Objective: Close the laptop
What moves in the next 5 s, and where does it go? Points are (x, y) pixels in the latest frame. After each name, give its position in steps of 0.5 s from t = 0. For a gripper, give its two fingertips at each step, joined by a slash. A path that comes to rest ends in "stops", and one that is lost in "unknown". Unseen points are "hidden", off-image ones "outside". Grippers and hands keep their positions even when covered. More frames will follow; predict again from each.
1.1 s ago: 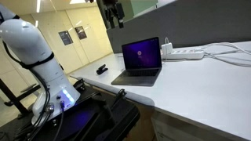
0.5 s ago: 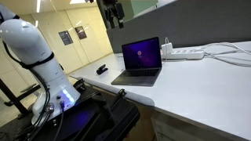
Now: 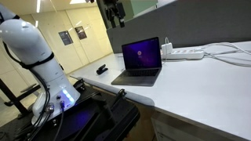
black robot gripper: (114, 28)/(123, 27) (122, 29)/(132, 26) (129, 29)/(140, 25) (135, 30)/(146, 25) (133, 34)/(145, 28) (134, 37)/(146, 31) (135, 39)/(147, 35) (136, 42)/(148, 38) (133, 44)/(145, 40) (130, 45)/(142, 42) (127, 48)/(139, 45)

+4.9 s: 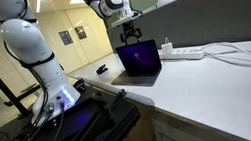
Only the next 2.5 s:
gray laptop: (138, 64) (138, 67) (137, 71) (137, 75) stops
black robot gripper: (127, 47)/(139, 43) (125, 52)/(137, 49) (125, 61)/(137, 59) (126, 73)/(138, 70) (128, 81)/(140, 76) (130, 83)/(141, 79)

